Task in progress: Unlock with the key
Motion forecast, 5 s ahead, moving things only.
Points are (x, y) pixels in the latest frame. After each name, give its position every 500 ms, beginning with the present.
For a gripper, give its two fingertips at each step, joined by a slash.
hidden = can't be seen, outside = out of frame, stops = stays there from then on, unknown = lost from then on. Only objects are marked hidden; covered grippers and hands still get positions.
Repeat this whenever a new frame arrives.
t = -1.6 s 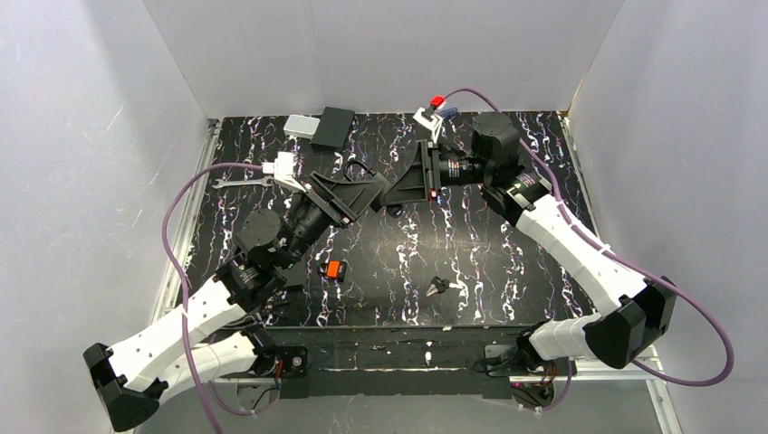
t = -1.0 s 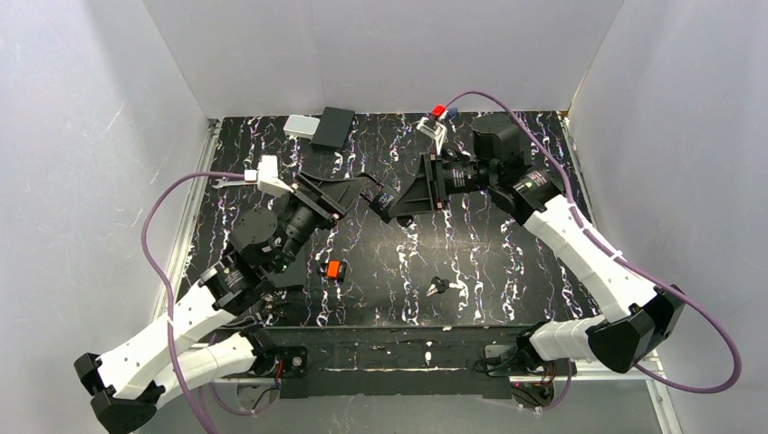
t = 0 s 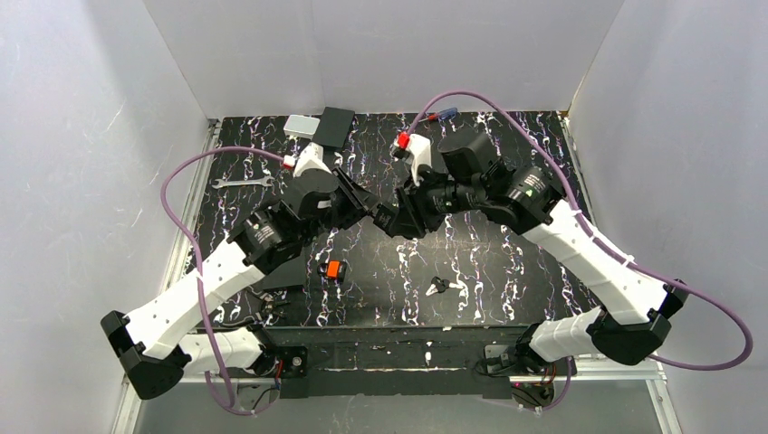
black padlock: (380, 212) (385, 221) (390, 230) (398, 224) (403, 221) (398, 219) (397, 212) stops
robot's left gripper: (375, 202)/(380, 200) (368, 224)/(376, 217) (356, 238)/(365, 227) (326, 247)/(335, 237) (308, 262)/(317, 252) (308, 263)/(318, 254) (309, 263)/(319, 253) (301, 265)/(311, 256) (295, 267)/(325, 249) (305, 262)/(335, 245) (319, 255)/(348, 240)
robot's right gripper: (390, 228)/(397, 219) (390, 226)/(400, 213) (388, 233)/(398, 221) (401, 214)/(411, 212) (407, 202)/(415, 205) (405, 199)/(410, 205) (402, 191)/(412, 199) (417, 194)/(438, 201) (433, 185)/(458, 187) (441, 233)/(469, 237) (441, 276)/(466, 283)

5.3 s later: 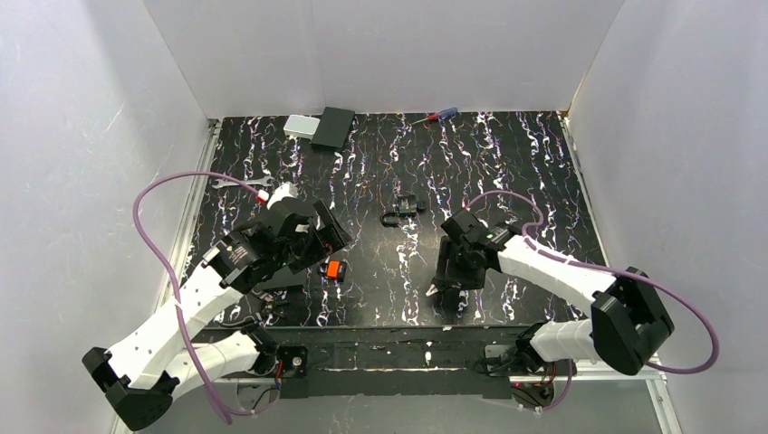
black-headed keys: (443, 287) (443, 287) (440, 285) (438, 285) (436, 285) (435, 281) (434, 277) (432, 267) (428, 237) (427, 208) (420, 208)
robot's left gripper: (321, 254)/(350, 239) (318, 255)/(345, 241) (318, 257)/(345, 242) (320, 258)/(346, 244) (319, 260)/(345, 246) (319, 260)/(345, 246) (320, 260)/(346, 246) (324, 257)/(350, 244) (342, 244)/(364, 234) (384, 218)/(401, 216) (405, 204)/(415, 204)
robot's right gripper: (436, 281)/(460, 287) (435, 287)/(451, 291) (433, 284)/(449, 287) (431, 282)/(449, 285) (428, 280)/(446, 282) (434, 279)/(443, 280) (434, 279)/(443, 279) (429, 262)/(437, 263) (426, 219)/(435, 223) (428, 204)/(433, 212) (421, 202)/(425, 212)

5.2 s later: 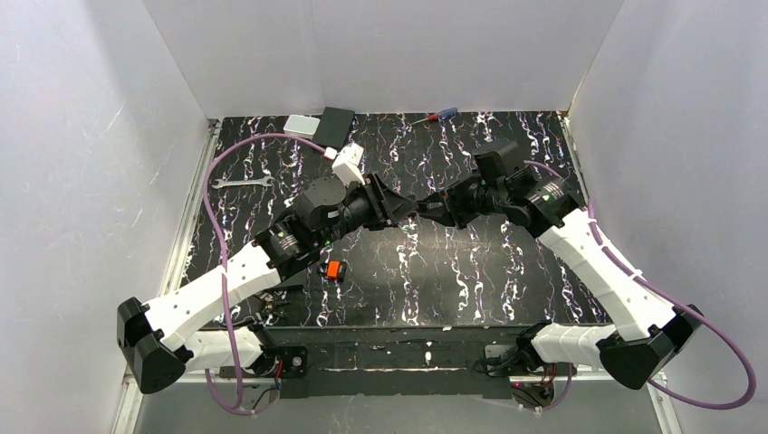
black-headed keys: (416, 207) (415, 207) (413, 208) (412, 209) (410, 210) (394, 221) (372, 239) (379, 256) (385, 254) (388, 250) (390, 246)
robot's left gripper: (410, 204)/(416, 204) (412, 207)/(416, 206) (411, 210)/(414, 209) (410, 209)/(414, 208) (410, 207)/(410, 207) (376, 211)/(376, 211) (367, 245)/(367, 245) (375, 254)/(375, 254) (379, 250)/(379, 250) (383, 246)/(383, 246) (384, 242)/(384, 242)
robot's right gripper: (418, 202)/(422, 212) (418, 200)/(421, 210) (417, 199)/(420, 209) (418, 200)/(420, 210) (414, 199)/(417, 209) (397, 173)/(414, 192) (397, 241)/(410, 215) (377, 267)/(383, 234) (383, 261)/(388, 239) (384, 248)/(389, 234) (385, 244)/(390, 230)

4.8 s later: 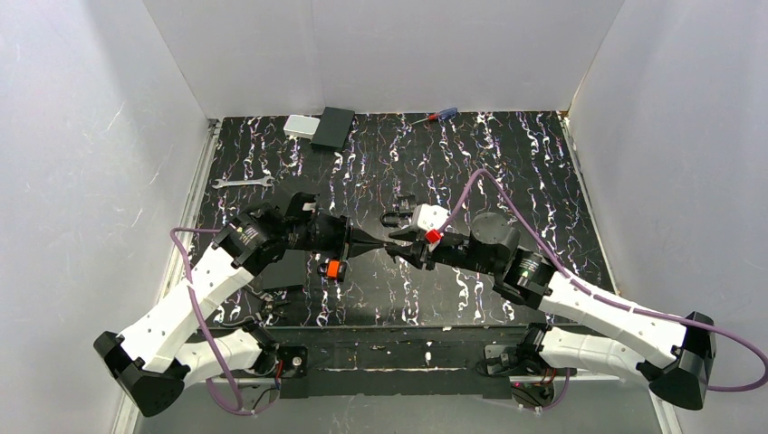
black-headed keys: (390, 248) (390, 244) (390, 242) (397, 278) (402, 305) (402, 305) (400, 307) (396, 312) (395, 313) (385, 296) (382, 309)
robot's left gripper: (384, 245)/(384, 245) (383, 242)/(383, 242) (380, 239)/(380, 239) (372, 246)/(373, 234) (355, 245)/(362, 236) (323, 282)/(335, 275) (312, 294)/(324, 287) (306, 302)/(318, 295) (302, 303)/(313, 297) (302, 298)/(314, 293) (337, 266)/(345, 268)
robot's right gripper: (385, 246)/(389, 234) (385, 242)/(389, 230) (384, 239)/(387, 230) (391, 240)/(391, 240) (402, 242)/(407, 237) (404, 300)/(421, 290) (400, 317)/(415, 308) (394, 313)/(406, 305) (397, 307)/(398, 306) (405, 303)/(406, 302) (388, 303)/(389, 302)

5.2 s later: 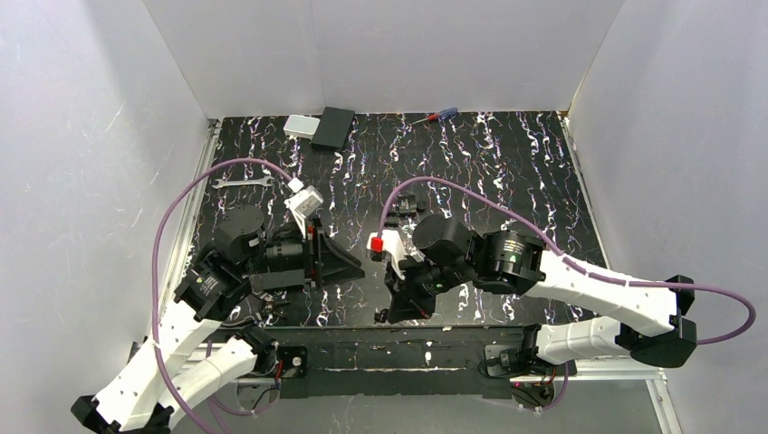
black-headed keys: (382, 315) (382, 305) (382, 296) (383, 294) (380, 287) (380, 282) (379, 282) (380, 285) (380, 289) (377, 293) (366, 288)
robot's left gripper: (362, 266)/(364, 273) (380, 285)/(380, 295) (385, 289)/(385, 293) (387, 288)/(387, 288) (380, 276)/(380, 276) (379, 273)/(379, 273) (377, 270)/(378, 281) (383, 270)/(383, 283) (388, 277)/(388, 284) (387, 284)/(387, 284) (373, 275)/(373, 275)
robot's right gripper: (388, 318)/(388, 317) (388, 308)/(388, 307) (387, 299)/(387, 298) (388, 300)/(389, 291) (391, 304)/(394, 286) (388, 287)/(388, 287) (387, 288)/(387, 288) (389, 291)/(389, 291) (390, 292)/(390, 292) (389, 292)/(389, 292) (384, 285)/(399, 258)

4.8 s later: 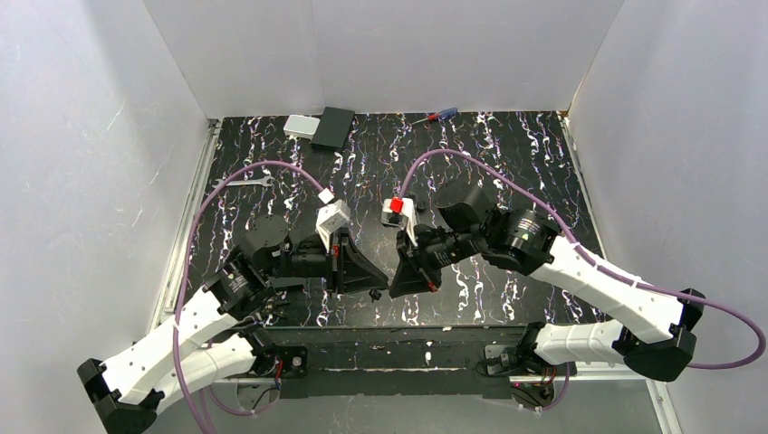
black-headed keys: (377, 293) (352, 282) (319, 278) (303, 285) (302, 293) (305, 294) (307, 294) (309, 293) (310, 293) (305, 289) (306, 281)
orange padlock: hidden hidden (332, 271) (332, 270) (331, 271) (331, 271) (331, 268) (331, 269) hidden hidden (395, 185)
robot's left gripper: (387, 284)/(387, 284) (364, 270)/(364, 270) (315, 265)/(315, 265) (302, 278)/(302, 278) (300, 286)/(300, 286) (305, 287)/(305, 287) (308, 286)/(308, 286) (310, 285)/(310, 285) (309, 285)/(309, 285) (303, 281)/(303, 281) (311, 268)/(311, 268)
robot's right gripper: (389, 292)/(389, 291) (386, 279)/(405, 253) (360, 273)/(381, 249) (329, 275)/(344, 247) (332, 282)/(344, 254) (326, 283)/(336, 261) (325, 282)/(336, 259) (327, 284)/(335, 262) (329, 282)/(333, 266) (339, 257)/(351, 245) (383, 175)/(400, 180)

